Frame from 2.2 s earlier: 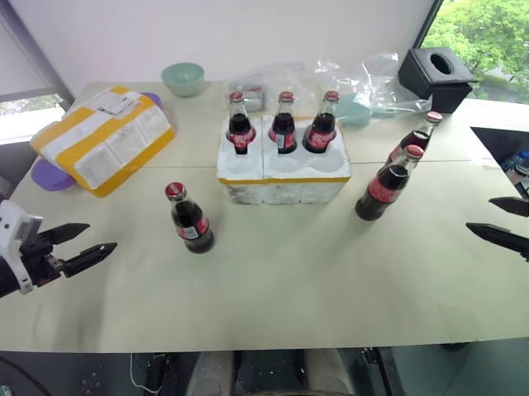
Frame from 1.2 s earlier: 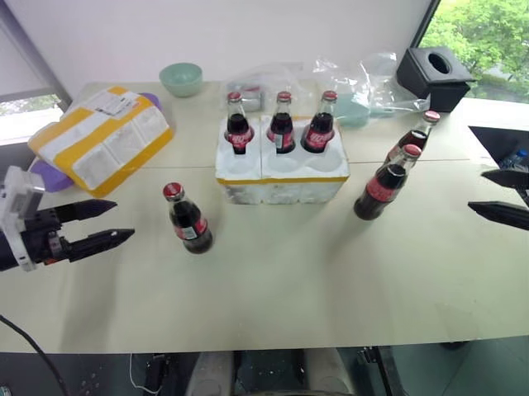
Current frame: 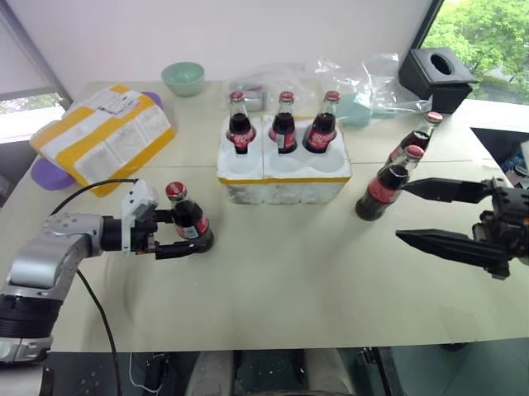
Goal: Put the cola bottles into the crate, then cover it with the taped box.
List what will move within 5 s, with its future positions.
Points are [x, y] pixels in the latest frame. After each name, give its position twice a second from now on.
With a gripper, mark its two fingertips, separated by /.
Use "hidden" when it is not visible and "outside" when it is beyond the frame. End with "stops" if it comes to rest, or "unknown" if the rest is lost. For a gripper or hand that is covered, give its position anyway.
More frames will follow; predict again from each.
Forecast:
glass cola bottle: [190, 221] [197, 180] [210, 127] [243, 123] [236, 135] [240, 151] stops
glass cola bottle: [385, 186] [385, 186] [385, 186] [385, 186] [385, 186] [385, 186] [385, 186] [385, 186] [385, 186] [396, 148] [367, 119]
left gripper: [189, 215]/[202, 246] [201, 181]/[213, 205] [218, 133]/[228, 157] [247, 126]/[257, 148] [239, 134]/[248, 157] [230, 137]/[237, 164] [210, 153]/[216, 182] [217, 186]/[223, 217] [223, 187]/[234, 219] [225, 186]/[236, 218] [227, 184]/[239, 217]
right gripper: [400, 187]/[395, 233] [400, 188]/[393, 231] [402, 193]/[392, 235] [408, 199]/[395, 239] [409, 198]/[395, 237] [412, 198]/[394, 234] [416, 200]/[389, 225] [410, 195]/[376, 205] [396, 181]/[363, 189] [402, 141]/[372, 150] [374, 114]/[345, 124]

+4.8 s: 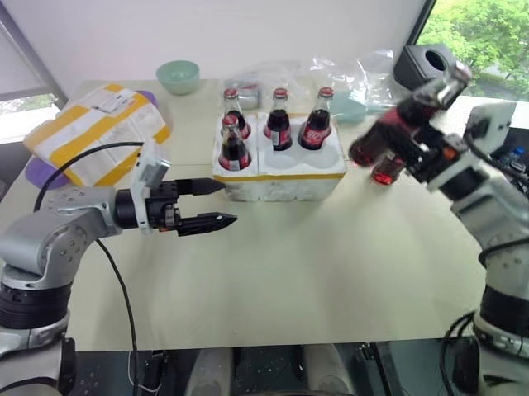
glass cola bottle: [404, 120] [312, 117] [292, 137] [286, 145] [284, 149] stops
glass cola bottle: [404, 149] [404, 149] [404, 149] [404, 149] [404, 149] [404, 149] [404, 149] [406, 146] [399, 127] [339, 113] [336, 125]
left gripper: [226, 185]/[237, 218] [229, 183]/[241, 215] [228, 183]/[241, 215] [233, 181]/[246, 214] [239, 179]/[251, 212] [245, 177]/[256, 211] [244, 176]/[257, 211] [241, 173]/[254, 208] stops
right gripper: [408, 114]/[379, 123] [322, 114]/[293, 125] [298, 135]/[272, 150] [342, 149]/[312, 160] [399, 161]/[364, 168] [441, 166]/[404, 170] [419, 151]/[387, 157] [411, 138]/[385, 144] [404, 122]/[376, 128] [343, 110]/[313, 119] [342, 121]/[313, 132]

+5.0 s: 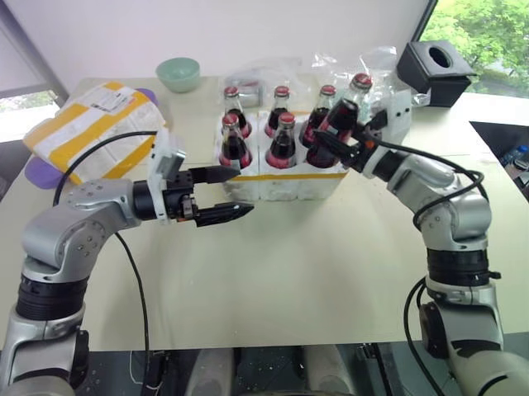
glass cola bottle: [336, 125] [329, 147] [328, 149] stops
white foam box with yellow tape: [102, 138] [102, 138] [102, 138] [102, 138] [102, 138] [102, 138] [102, 138] [102, 134] [100, 127] [110, 106] [195, 21]
left gripper: [241, 172]/[255, 206] [241, 170]/[254, 205] [163, 170]/[180, 204] [86, 171]/[106, 203] [49, 161]/[69, 191] [49, 155]/[69, 185] [44, 154]/[67, 182] [47, 160]/[58, 171] [48, 154]/[55, 163] [54, 127]/[60, 134] [110, 45]/[115, 53]
right gripper: [342, 121]/[313, 132] [336, 139]/[303, 153] [351, 139]/[325, 165] [367, 140]/[346, 176] [370, 143]/[357, 194] [382, 140]/[365, 190] [395, 139]/[376, 187] [404, 138]/[382, 186] [406, 134]/[383, 182] [405, 132]/[382, 181] [406, 144]/[384, 187]

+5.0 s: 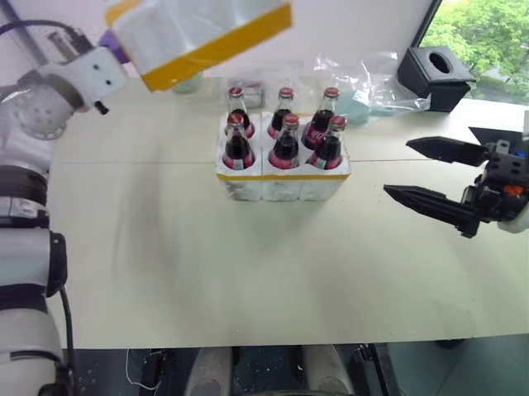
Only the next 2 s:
white foam box with yellow tape: [195, 21] [278, 63] [289, 106] [283, 124] [283, 124]
left gripper: [110, 45]/[115, 53] [176, 64]/[178, 73] [196, 94]/[196, 105] [189, 115]/[192, 153] [131, 107]/[141, 133]
right gripper: [406, 144]/[384, 187] [403, 148]/[379, 189] [401, 143]/[376, 181] [400, 142]/[374, 179] [411, 151]/[386, 185]

